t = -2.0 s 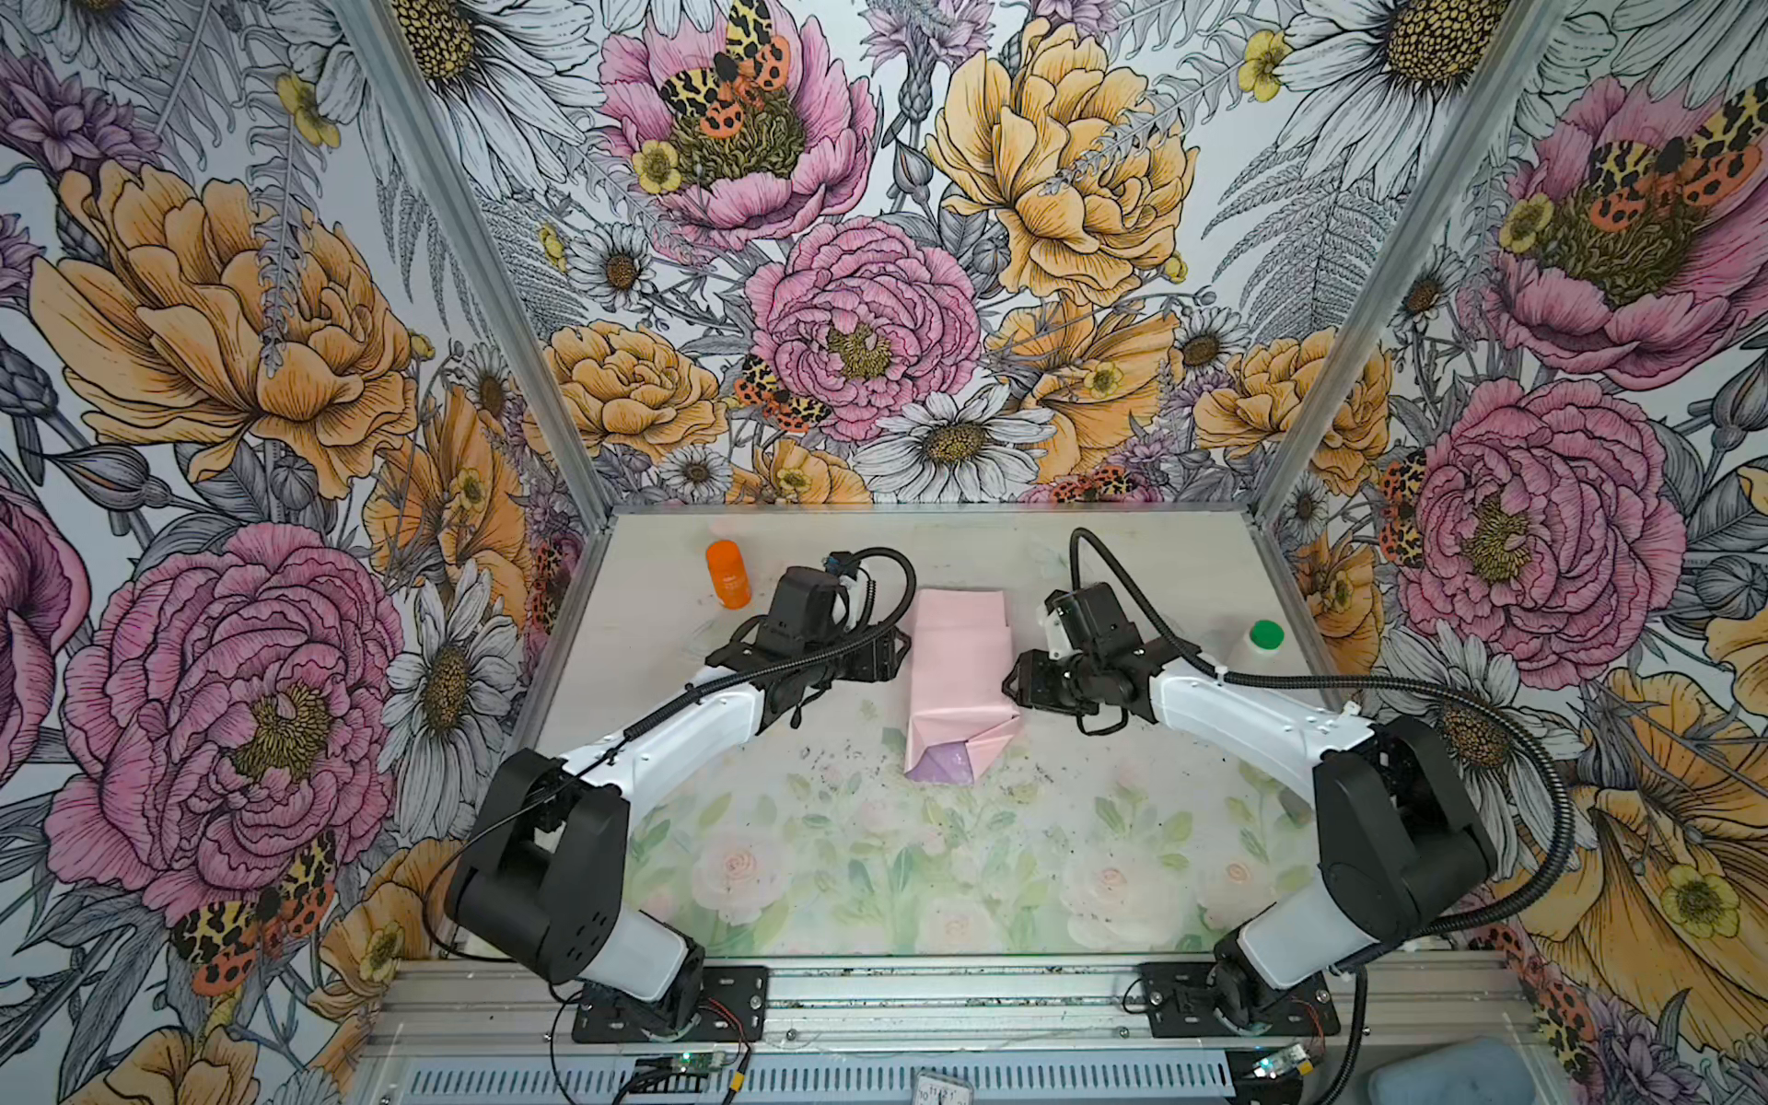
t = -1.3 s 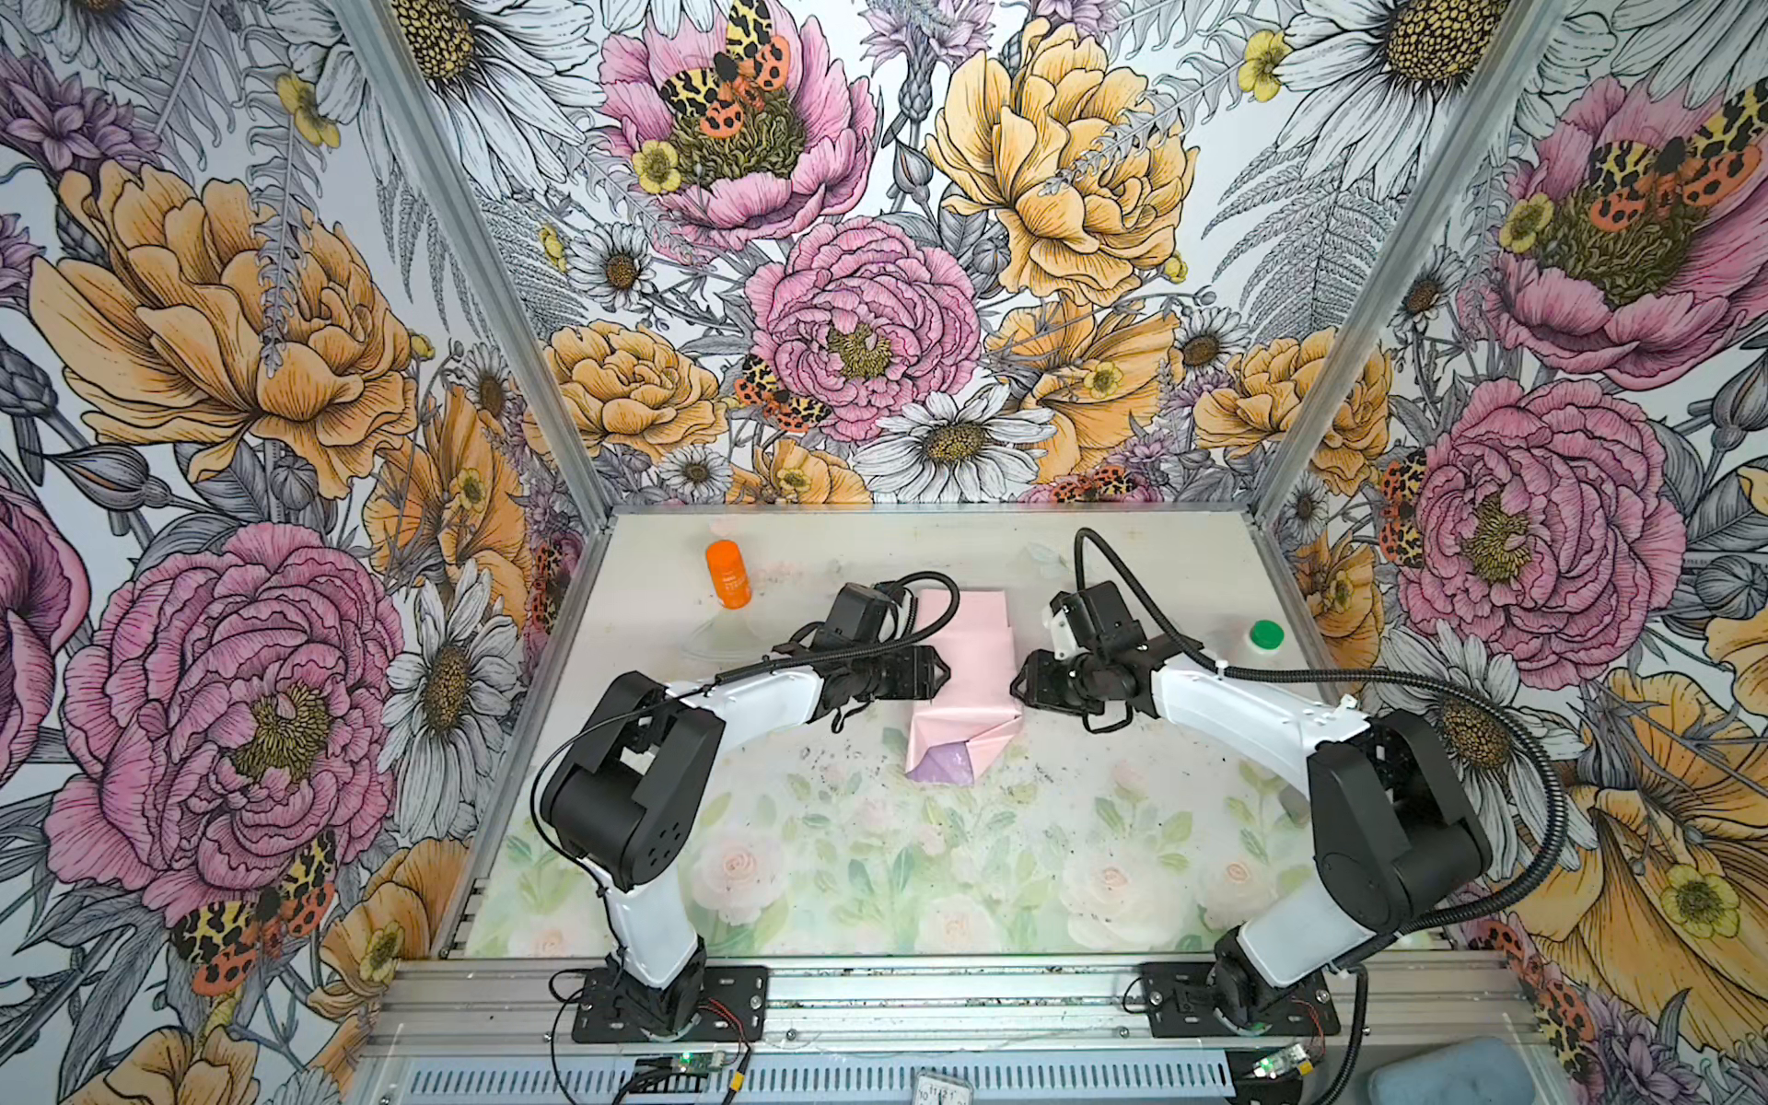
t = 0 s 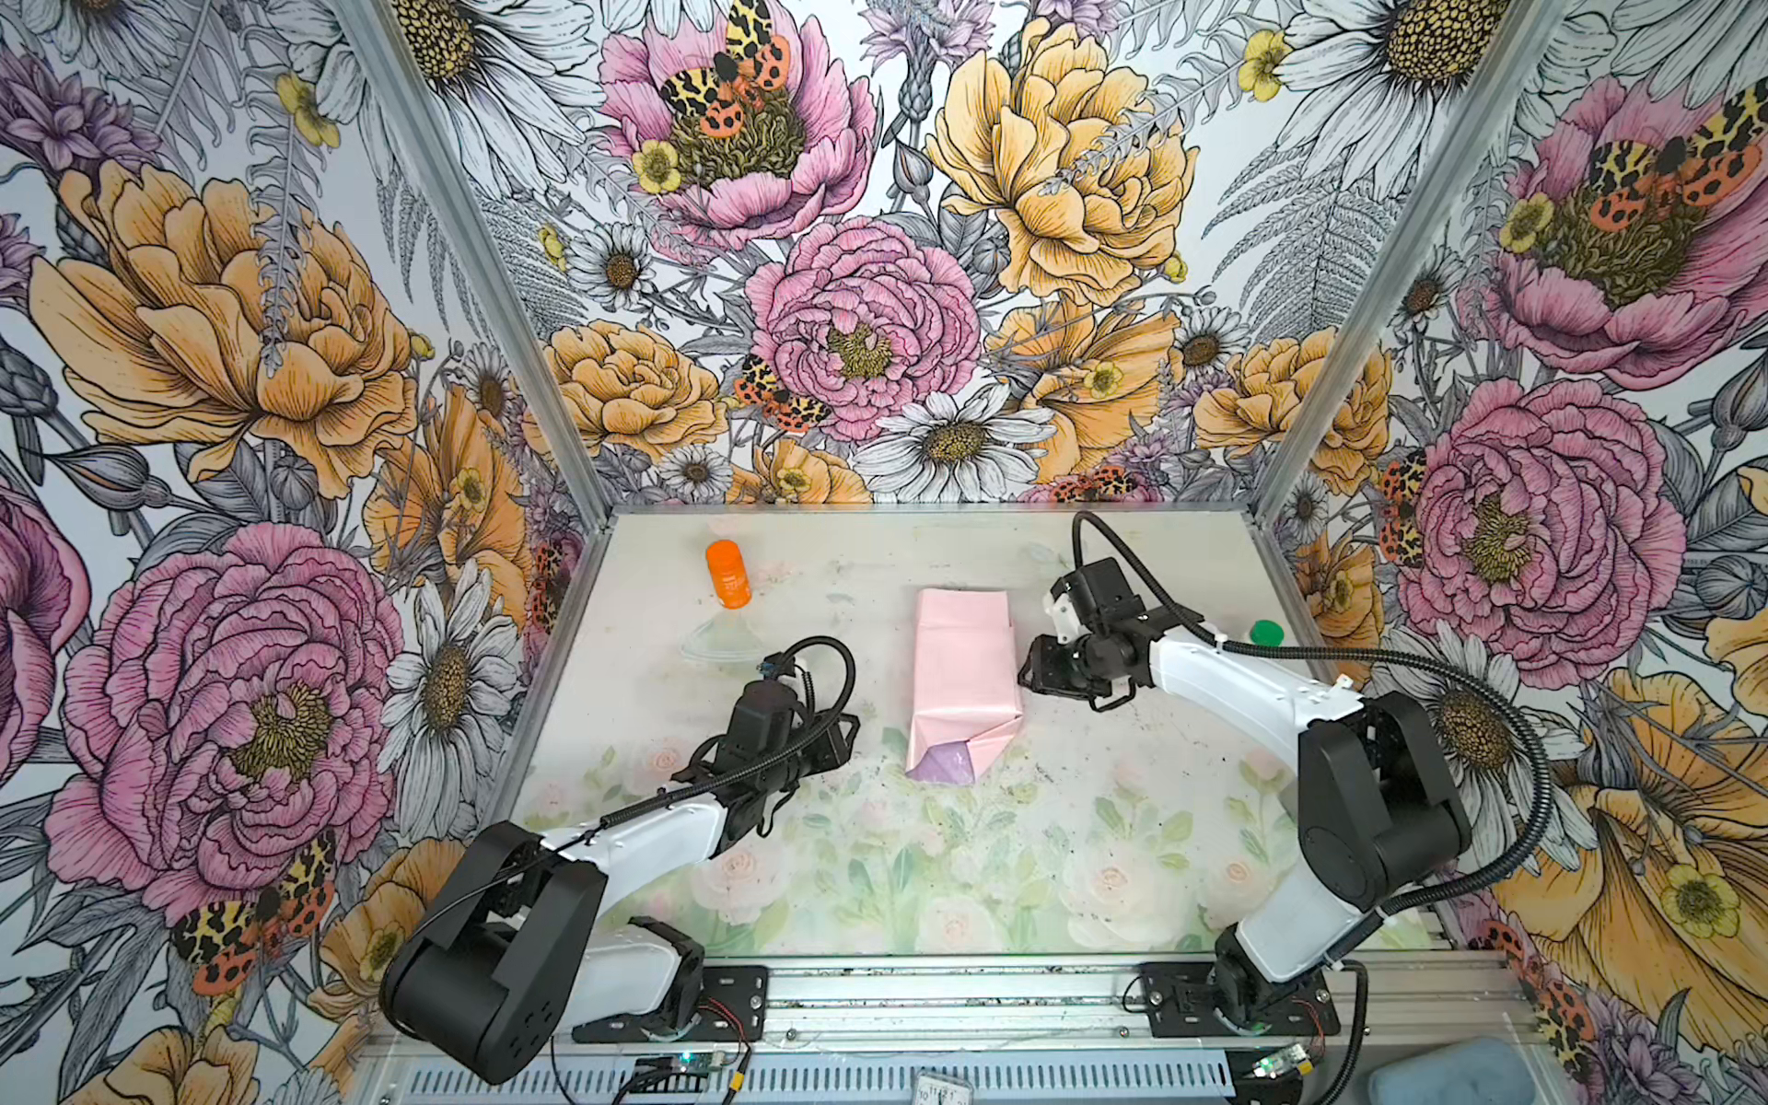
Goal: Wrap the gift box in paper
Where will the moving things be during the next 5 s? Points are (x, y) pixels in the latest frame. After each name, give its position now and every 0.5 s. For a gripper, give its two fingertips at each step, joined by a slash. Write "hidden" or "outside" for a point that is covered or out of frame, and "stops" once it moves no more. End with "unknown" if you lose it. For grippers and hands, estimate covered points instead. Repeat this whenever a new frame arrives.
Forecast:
robot's left gripper: (835, 730)/(858, 723) (864, 735)/(881, 732) (876, 744)/(889, 741) (895, 758)/(905, 756) (922, 756)/(928, 755) (939, 744)/(945, 743) (956, 743)/(962, 743) (948, 736)/(957, 736) (917, 748)/(924, 748) (933, 747)/(941, 747) (941, 743)/(949, 744)
robot's right gripper: (1019, 680)/(1043, 683) (1012, 669)/(1044, 674) (1004, 693)/(1024, 694) stops

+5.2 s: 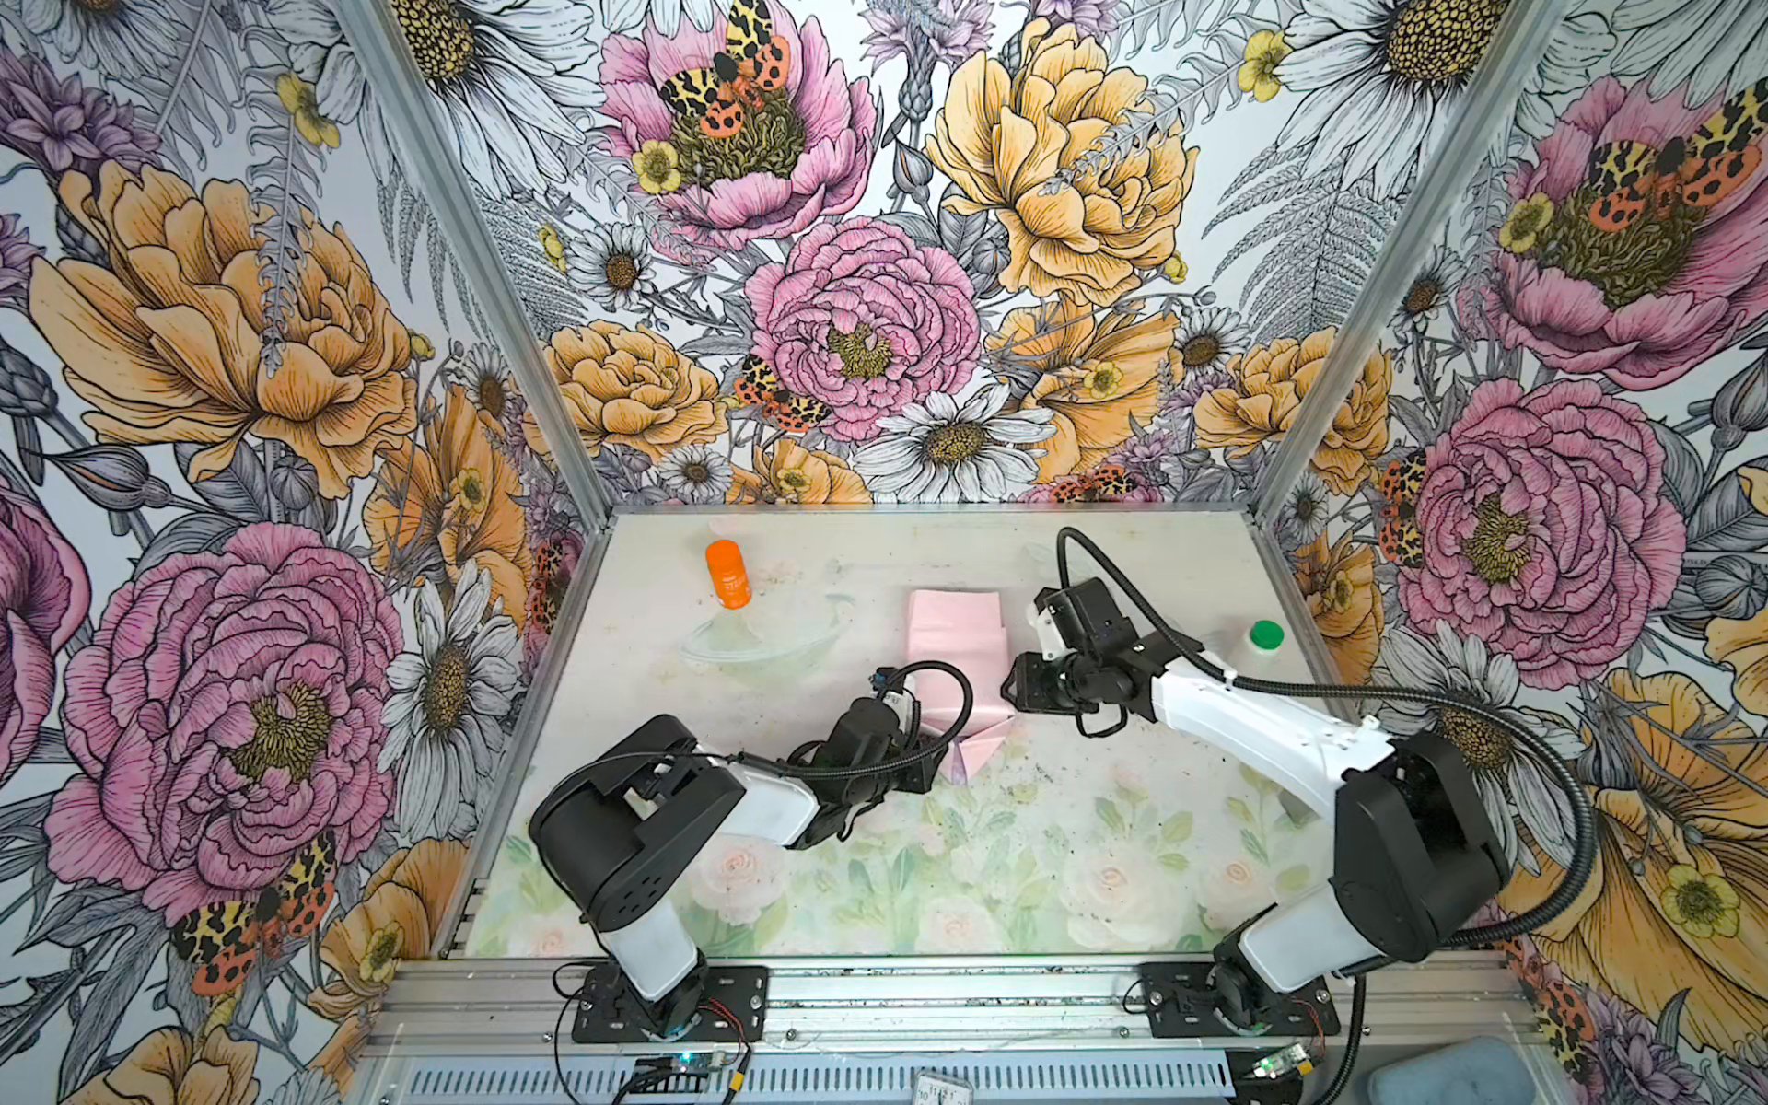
robot's left gripper: (932, 745)/(947, 746) (883, 687)/(912, 682) (900, 696)/(923, 688) (910, 711)/(932, 704) (894, 700)/(923, 722) (936, 783)/(940, 821) (944, 787)/(943, 819) (959, 775)/(959, 801) (961, 775)/(961, 782) (968, 774)/(968, 774) (966, 724)/(974, 763)
robot's right gripper: (1004, 691)/(1029, 692) (1019, 679)/(1052, 685) (996, 680)/(1022, 685) (982, 688)/(1005, 691) (1017, 670)/(1046, 675) (1029, 715)/(1058, 723) (1031, 734)/(1059, 743) (1033, 738)/(1061, 747) (1036, 741)/(1063, 751) (1025, 769)/(1049, 783) (1000, 775)/(1024, 790)

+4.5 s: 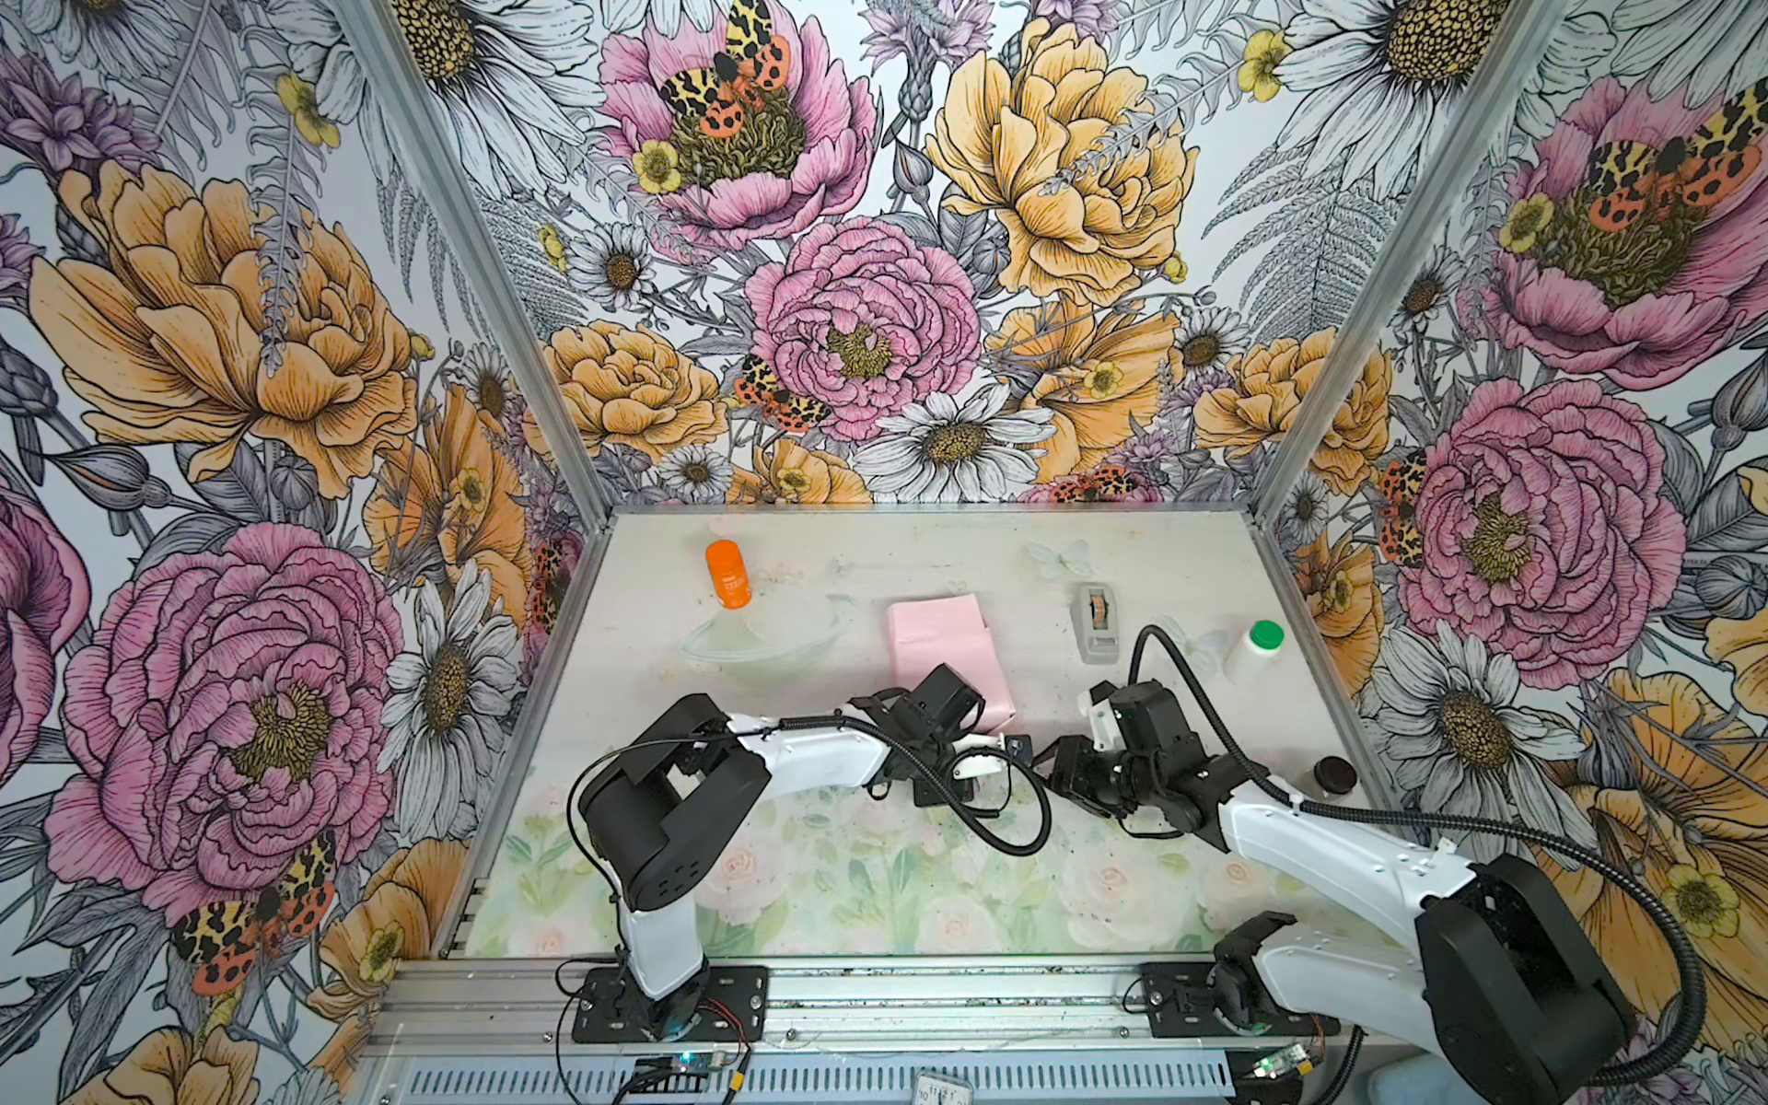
robot's left gripper: (968, 774)/(968, 774) (966, 725)/(974, 763) (922, 684)/(938, 756) (916, 675)/(930, 739) (914, 675)/(930, 725) stops
robot's right gripper: (1025, 769)/(1049, 782) (1000, 775)/(1024, 790) (1001, 778)/(1024, 793) (1001, 778)/(1024, 793) (992, 773)/(1013, 789) (977, 770)/(994, 788) (975, 769)/(993, 791) (960, 754)/(974, 775) (951, 738)/(965, 757) (975, 760)/(994, 783) (947, 750)/(965, 771)

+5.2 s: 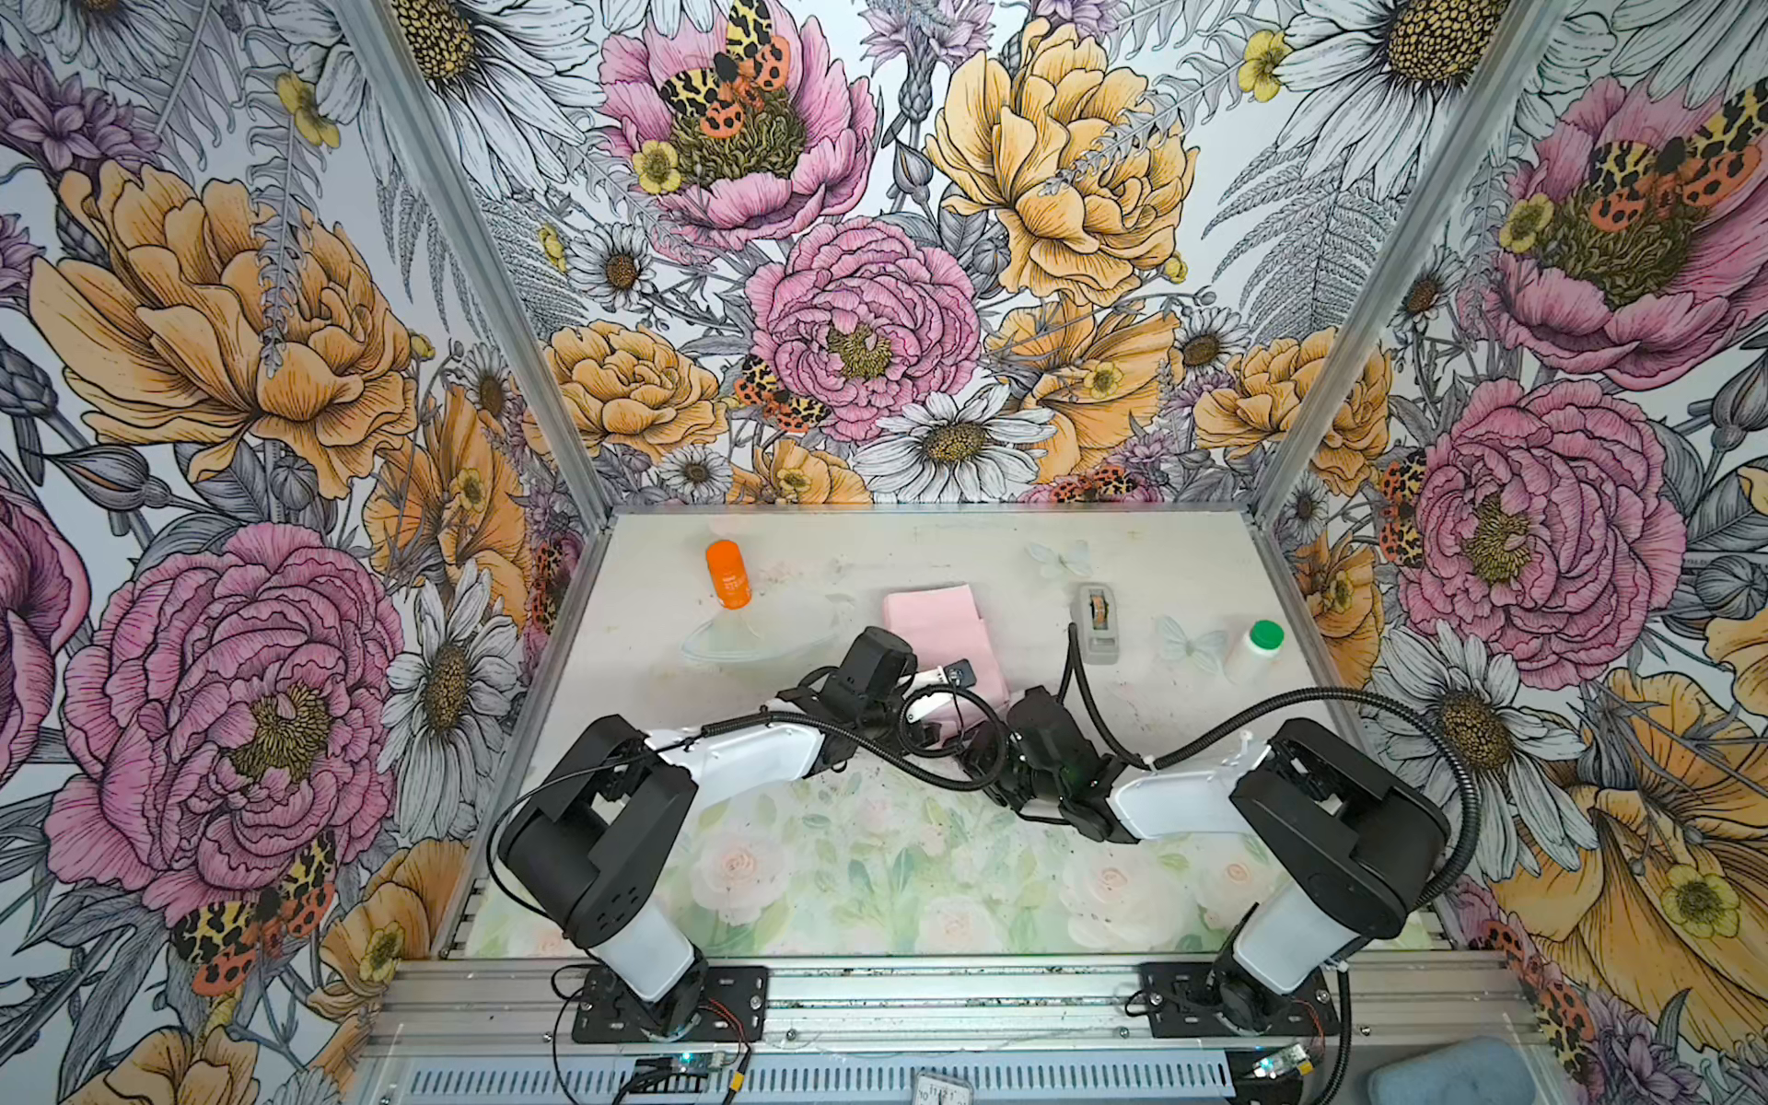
robot's left gripper: (917, 679)/(936, 725) (918, 681)/(936, 727) (909, 669)/(941, 733) (896, 683)/(939, 742) (902, 679)/(948, 736) (920, 637)/(967, 697) (934, 664)/(954, 736) (934, 683)/(952, 752) (929, 679)/(956, 742) stops
robot's right gripper: (947, 743)/(964, 763) (962, 721)/(974, 735) (970, 725)/(973, 730) (974, 727)/(977, 731) (973, 726)/(976, 729) (988, 722)/(988, 723) stops

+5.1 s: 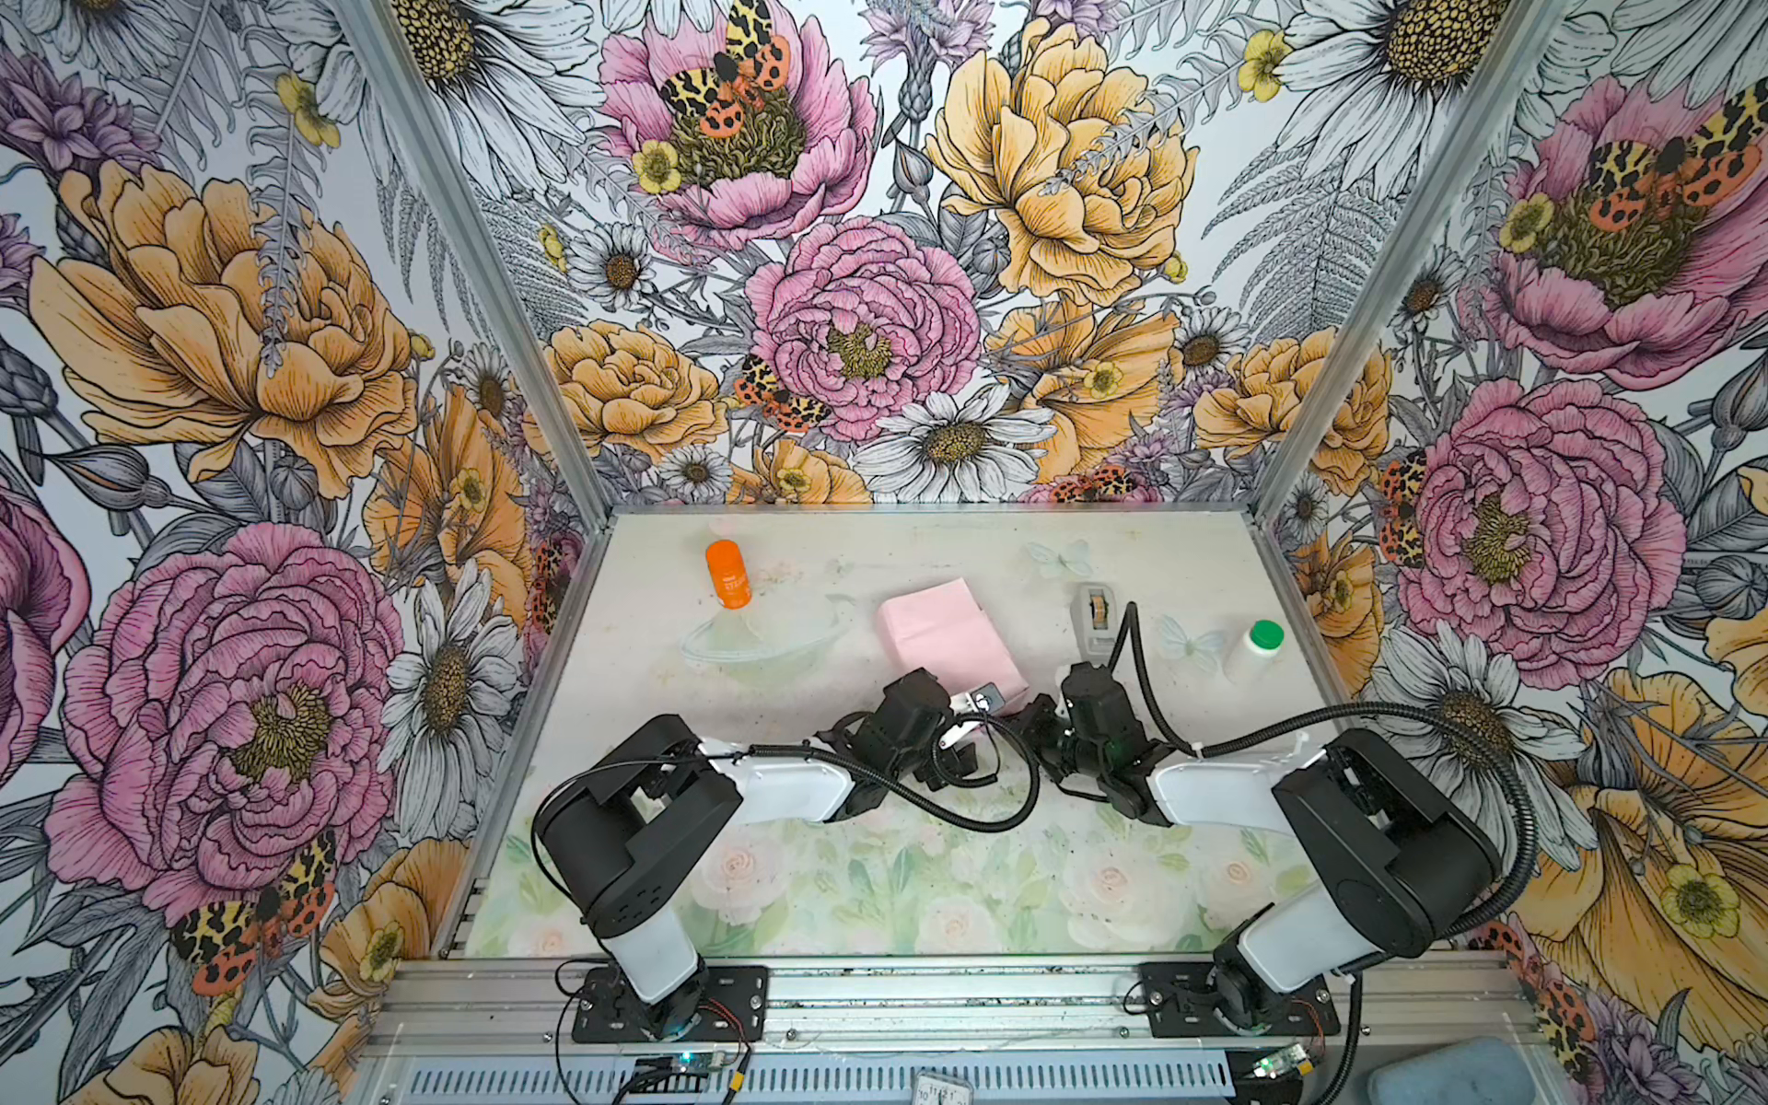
robot's left gripper: (937, 684)/(970, 745) (936, 680)/(971, 740) (934, 677)/(972, 732) (928, 674)/(968, 723) (929, 672)/(969, 718) (924, 669)/(969, 720) (911, 663)/(956, 717) (914, 672)/(952, 730) (906, 664)/(947, 711) stops
robot's right gripper: (997, 722)/(998, 722) (998, 721)/(998, 722) (999, 705)/(1006, 715) (1018, 737)/(1020, 739) (988, 712)/(989, 712) (983, 707)/(984, 708) (983, 708)/(984, 709) (983, 706)/(983, 707) (982, 706)/(983, 706) (1009, 697)/(1012, 701) (1108, 651)/(1117, 658)

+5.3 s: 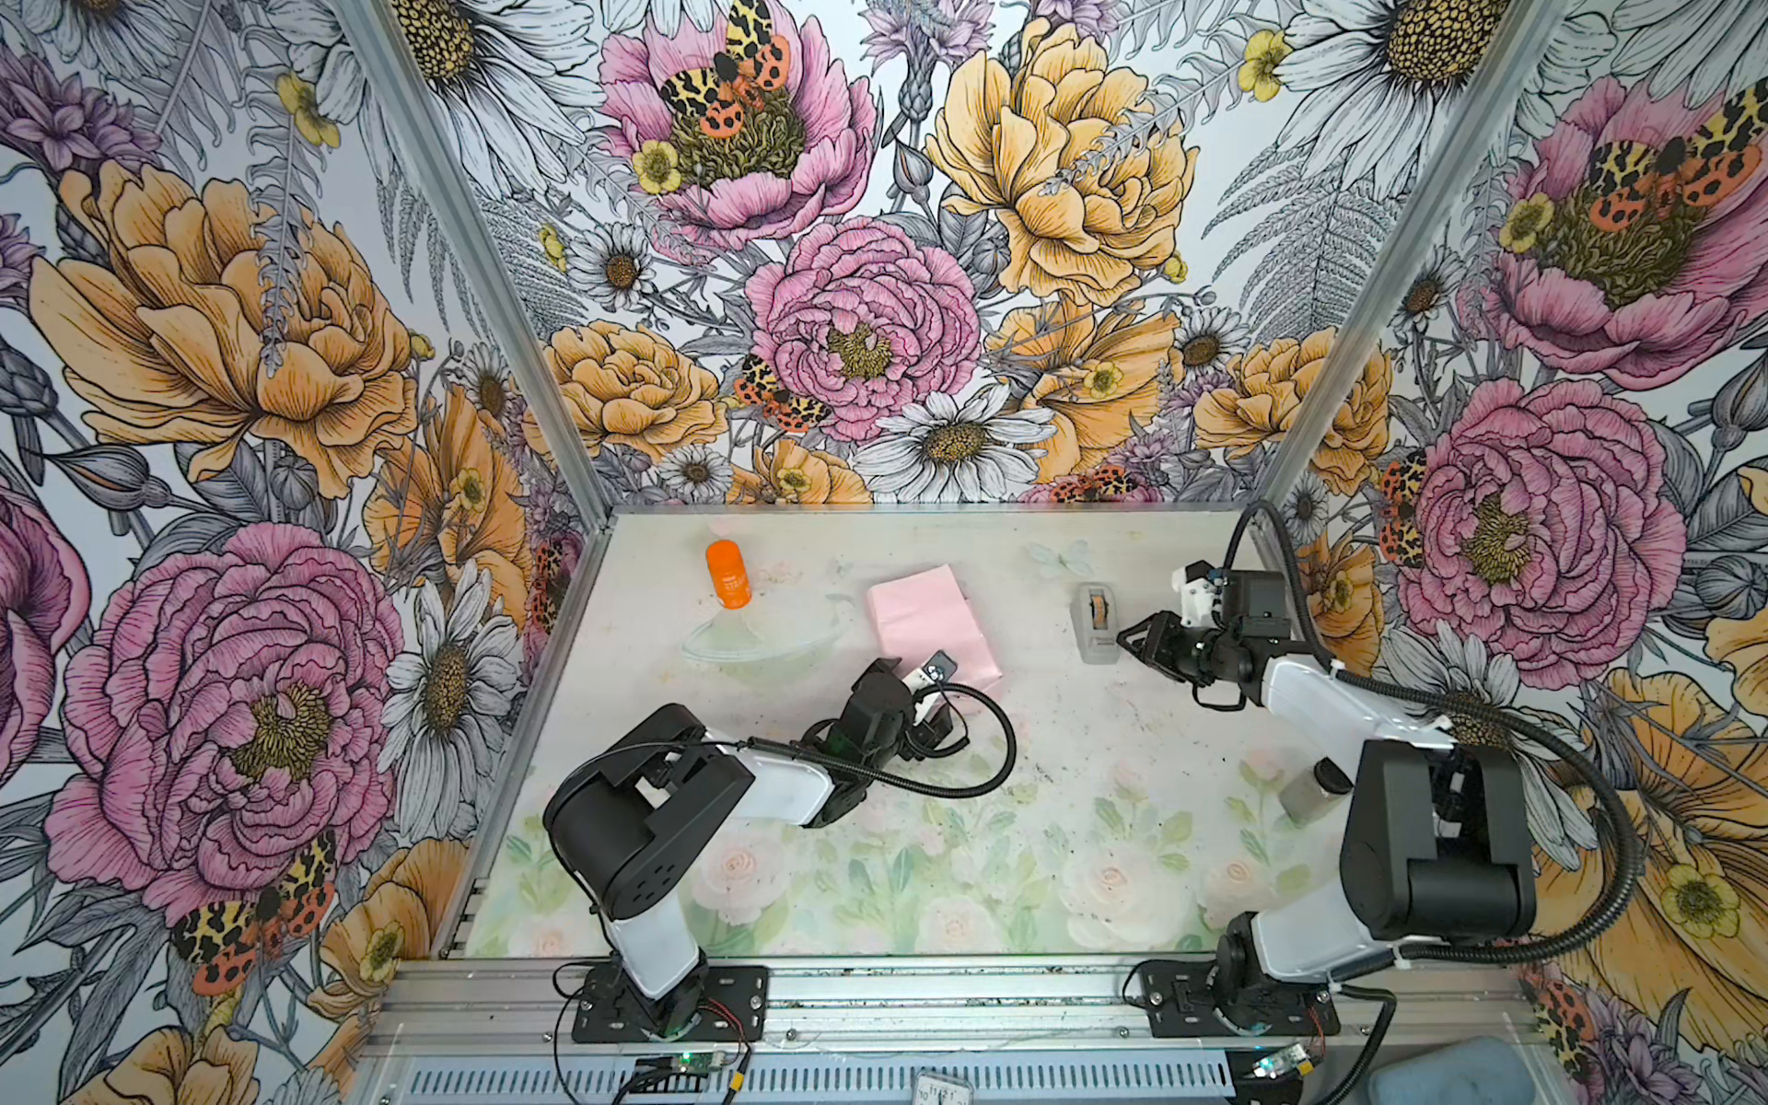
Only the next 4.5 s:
robot's right gripper: (1118, 637)/(1131, 645) (1098, 622)/(1111, 628) (1093, 626)/(1106, 631) (1091, 627)/(1100, 631) (1090, 625)/(1096, 629) (1092, 623)/(1096, 627) (1095, 625)/(1095, 625) (1097, 627)/(1098, 627) (1105, 646)/(1106, 647) (1103, 671)/(1103, 672)

